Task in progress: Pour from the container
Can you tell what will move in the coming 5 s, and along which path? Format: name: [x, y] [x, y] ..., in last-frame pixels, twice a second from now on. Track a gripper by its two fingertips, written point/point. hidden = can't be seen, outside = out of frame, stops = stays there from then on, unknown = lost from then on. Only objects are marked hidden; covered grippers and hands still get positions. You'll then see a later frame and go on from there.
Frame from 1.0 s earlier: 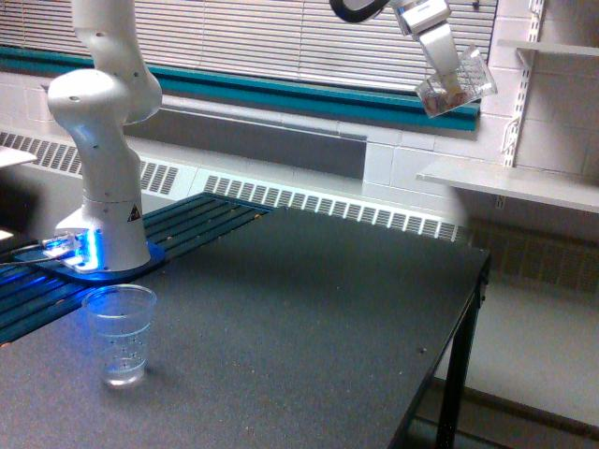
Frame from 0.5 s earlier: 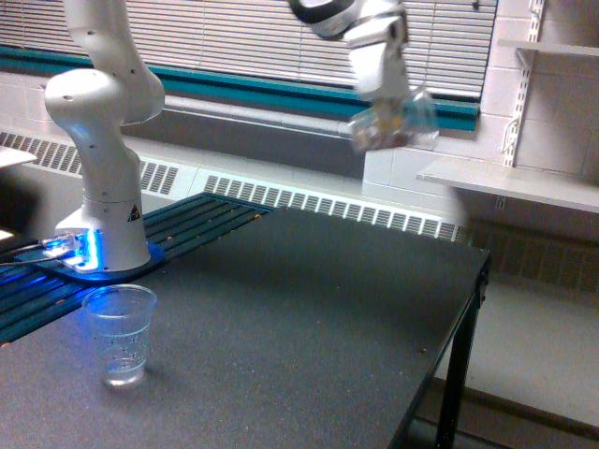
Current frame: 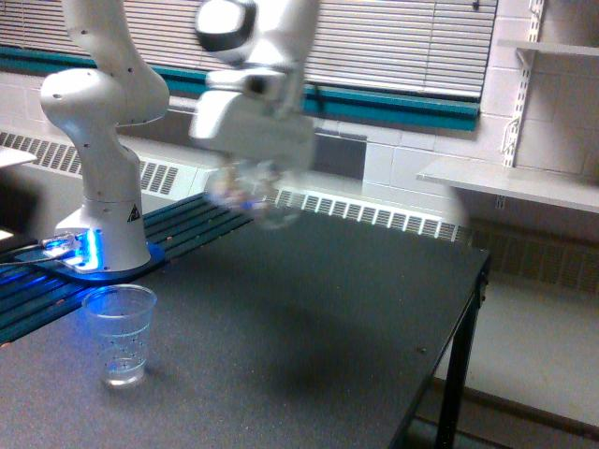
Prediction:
clear plastic container: [255, 193] [118, 210] [71, 225] [70, 232] [79, 245] [96, 255] [105, 258] [108, 251] [108, 235] [108, 218] [107, 200]
wrapped peppermint candy: [241, 199] [107, 220] [66, 259] [80, 325] [67, 384] [64, 396] stops
wrapped peppermint candy: [235, 197] [102, 216] [57, 236] [59, 251] [97, 334] [106, 354] stops
wrapped peppermint candy: [225, 190] [97, 203] [55, 220] [54, 229] [66, 245] [84, 259] [94, 264] [98, 258] [99, 243] [98, 227] [97, 210]
cluster of wrapped peppermint candies: [233, 195] [104, 212] [60, 229] [61, 240] [74, 261] [120, 349] [129, 369] stops
gripper: [260, 194]/[263, 195] [99, 209]/[105, 211] [64, 224]/[69, 226] [61, 227]/[66, 229] [73, 240]/[78, 241] [89, 251]/[94, 252] [99, 257]/[104, 258] [104, 250]/[109, 251] [101, 221]/[106, 223] [97, 194]/[102, 197] [101, 192]/[106, 195]

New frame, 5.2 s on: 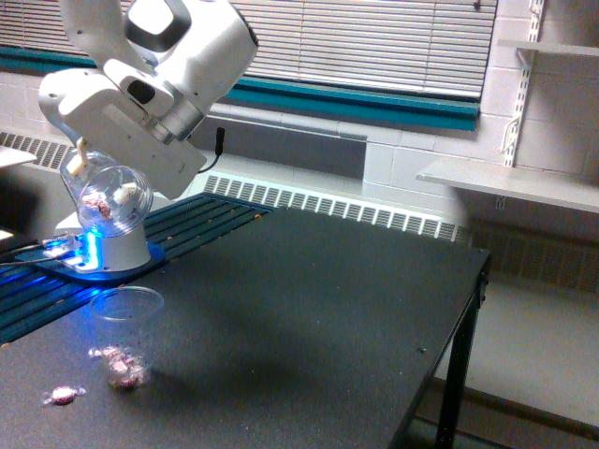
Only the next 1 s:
wrapped peppermint candy: [96, 204] [117, 297] [137, 390]
gripper: [102, 191]/[106, 194] [100, 185]/[105, 188] [97, 178]/[102, 181]

